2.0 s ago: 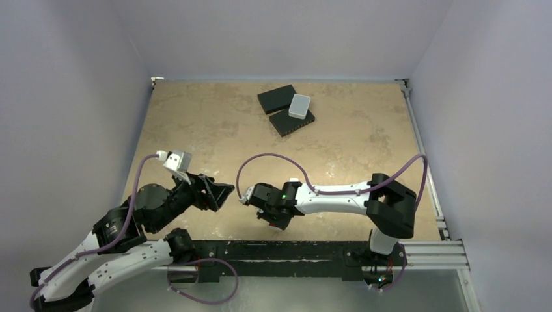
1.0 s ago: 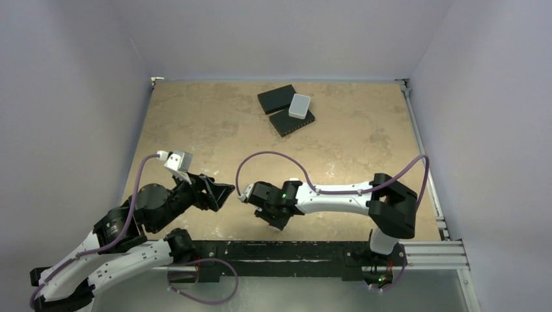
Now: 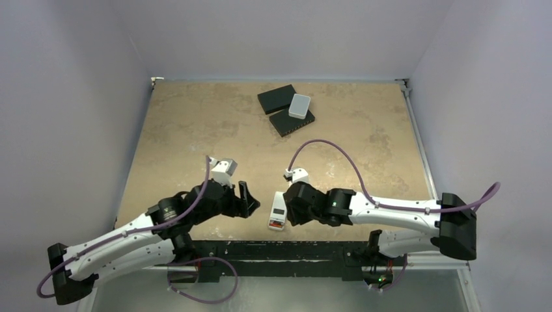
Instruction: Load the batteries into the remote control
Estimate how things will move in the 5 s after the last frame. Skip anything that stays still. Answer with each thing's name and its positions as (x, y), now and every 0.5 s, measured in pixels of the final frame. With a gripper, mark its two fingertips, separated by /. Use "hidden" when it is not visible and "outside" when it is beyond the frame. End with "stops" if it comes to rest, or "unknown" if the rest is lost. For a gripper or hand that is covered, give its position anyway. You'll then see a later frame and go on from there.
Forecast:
robot's left gripper: (242, 199)/(259, 203) (256, 214)/(269, 216) (264, 218)/(272, 219) (266, 219)/(270, 219) (267, 219)/(270, 219) (268, 220)/(271, 220) (269, 220)/(272, 221) stops
robot's right gripper: (288, 217)/(295, 213) (285, 217)/(290, 216) (283, 218)/(288, 218) (283, 220)/(287, 220) (282, 221)/(286, 221) (282, 223)/(286, 223) (282, 223)/(285, 224) (282, 223)/(284, 223) (282, 221)/(284, 221) stops

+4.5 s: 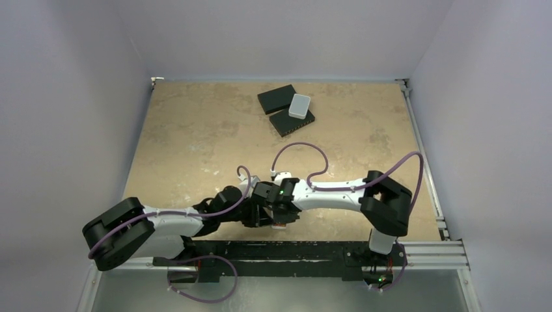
robot's left gripper: (272, 221)/(274, 221) (272, 223)/(275, 223) (270, 223)/(273, 224) (266, 219)/(271, 219) (257, 206)/(270, 206) (232, 185)/(255, 186) (220, 183)/(243, 189) (223, 186)/(245, 195) stops
robot's right gripper: (284, 220)/(287, 220) (285, 218)/(288, 218) (284, 211)/(288, 211) (285, 204)/(292, 202) (283, 184)/(298, 177) (284, 187)/(303, 169) (297, 192)/(307, 170) (299, 196)/(303, 173) (296, 191)/(300, 170) stops

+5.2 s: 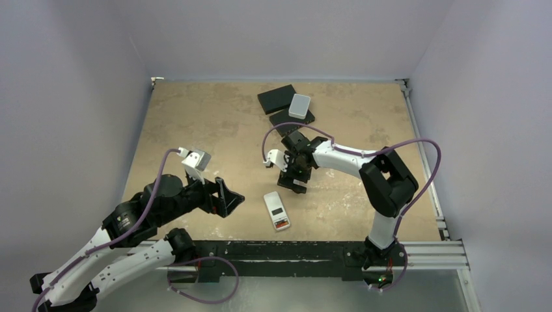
small white battery cover: (298, 182) hidden hidden (221, 119) (219, 117) (219, 117) hidden hidden (219, 117) stops
robot's left gripper: (223, 186)/(244, 197) (223, 186)/(244, 197) (222, 186)/(244, 197) (222, 186)/(244, 197) (221, 184)/(243, 193) (222, 170)/(250, 173) (221, 128)/(249, 125) (204, 104)/(226, 97) (209, 103)/(226, 98) (213, 111)/(225, 107) (212, 115)/(224, 111)
robot's right gripper: (297, 191)/(301, 172) (296, 192)/(300, 174) (297, 189)/(299, 179) (297, 187)/(298, 182) (294, 179)/(297, 173) (300, 162)/(307, 156) (309, 174)/(320, 166) (306, 186)/(317, 178) (304, 190)/(314, 183) stops

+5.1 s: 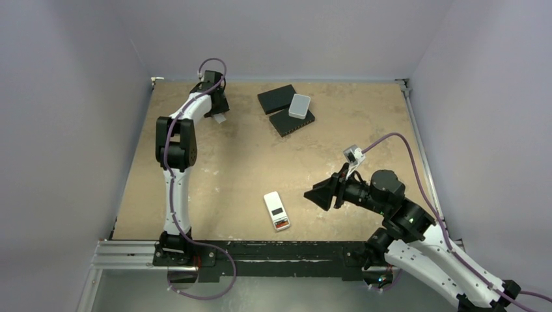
small white battery cover: (219, 117) (219, 117) (219, 118) (223, 128) (229, 138) hidden (229, 139) stops
robot's left gripper: (212, 115)/(223, 111) (212, 112)/(223, 109) (213, 114)/(221, 113) (215, 123)/(222, 122) (234, 132)/(240, 131) (254, 145)/(260, 145) (234, 120)/(254, 118) (215, 120)/(237, 115) (215, 128)/(232, 124) (217, 136)/(231, 132) (218, 136)/(230, 132)

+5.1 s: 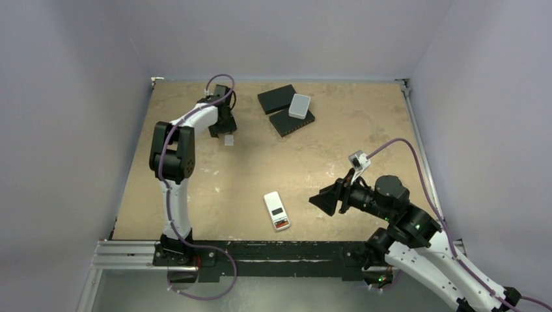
small white battery cover: (229, 140) (233, 144) (240, 150) hidden hidden (262, 159) (262, 159) (262, 159) (262, 159) (262, 159) hidden
robot's left gripper: (218, 136)/(230, 133) (220, 141)/(230, 138) (236, 147)/(245, 144) (280, 155)/(289, 154) (286, 168)/(298, 168) (253, 149)/(277, 146) (241, 161)/(264, 157) (246, 159)/(268, 156) (256, 154)/(277, 150) (250, 158)/(271, 154) (253, 161)/(275, 159)

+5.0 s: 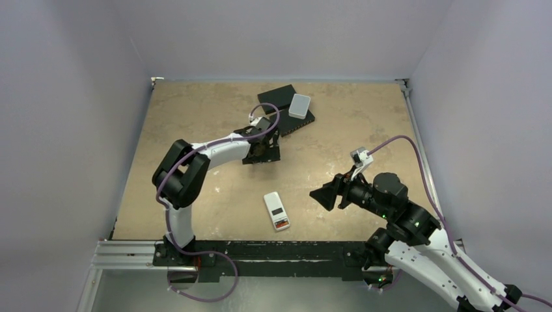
small white battery cover: hidden (267, 157) (276, 161) (286, 165) hidden hidden hidden hidden hidden hidden (279, 164)
robot's left gripper: (253, 161)/(275, 159) (260, 154)/(281, 153) (266, 152)/(284, 153) (288, 158)/(305, 162) (303, 168)/(319, 175) (292, 180)/(309, 186) (301, 178)/(318, 183) (297, 169)/(315, 173) (284, 167)/(302, 170) (272, 169)/(291, 172) (243, 155)/(266, 157)
robot's right gripper: (310, 192)/(323, 185) (310, 192)/(323, 185) (310, 192)/(323, 185) (310, 192)/(323, 185) (314, 188)/(329, 181) (320, 183)/(335, 176) (321, 181)/(337, 174) (322, 183)/(339, 176) (322, 182)/(339, 175) (309, 179)/(327, 172) (295, 174)/(316, 165)

